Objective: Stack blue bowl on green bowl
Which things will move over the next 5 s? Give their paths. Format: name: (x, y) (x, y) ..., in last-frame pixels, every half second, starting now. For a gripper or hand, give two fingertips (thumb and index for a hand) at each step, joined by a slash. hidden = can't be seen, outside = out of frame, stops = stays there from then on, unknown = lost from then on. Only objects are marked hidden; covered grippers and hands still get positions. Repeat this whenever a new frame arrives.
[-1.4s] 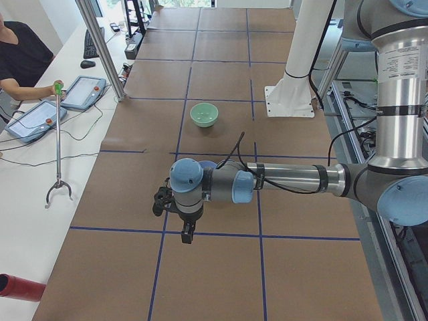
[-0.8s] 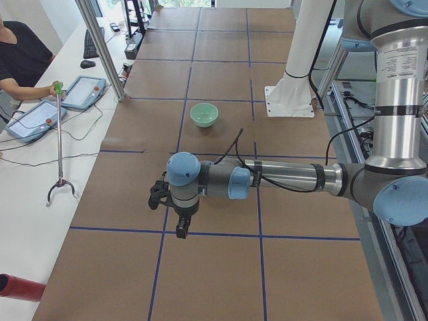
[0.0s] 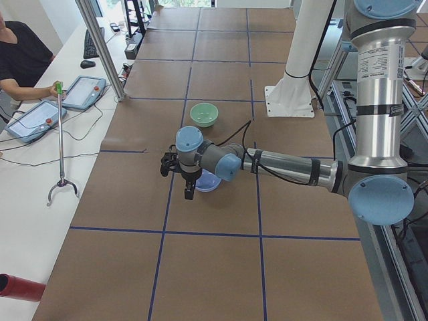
blue bowl: (205, 177) (205, 177) (205, 177) (205, 177) (204, 174) (202, 166) (199, 158) (184, 124) (189, 114) (196, 104) (201, 105)
robot gripper: (189, 199)/(191, 191) (195, 197)/(197, 189) (201, 195)/(202, 187) (203, 195)/(205, 188) (202, 192)/(203, 189) (200, 184)/(200, 180) (197, 176)/(198, 172) (183, 139)/(183, 135) (191, 126)/(191, 124) (201, 116)/(200, 113) (206, 115)/(205, 113)

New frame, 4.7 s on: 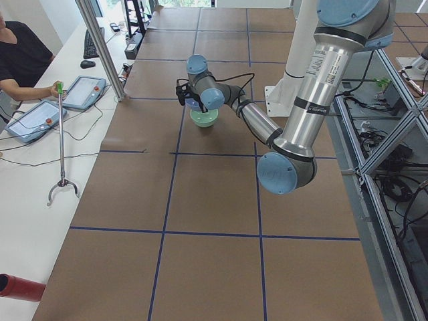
blue bowl: (199, 102) (201, 106) (203, 110) stops
robot gripper: (204, 112)/(203, 110) (207, 116)/(206, 114) (209, 118)/(208, 116) (206, 118)/(205, 114) (202, 118)/(202, 113) (176, 129)/(179, 124) (167, 162)/(171, 155) (174, 201)/(178, 193) (183, 232)/(187, 223) (190, 248)/(192, 238) (192, 246)/(194, 237)
hand on the right: outside outside outside outside outside outside outside outside (34, 49)/(36, 54) (6, 27)/(6, 33) (2, 29)/(1, 35)

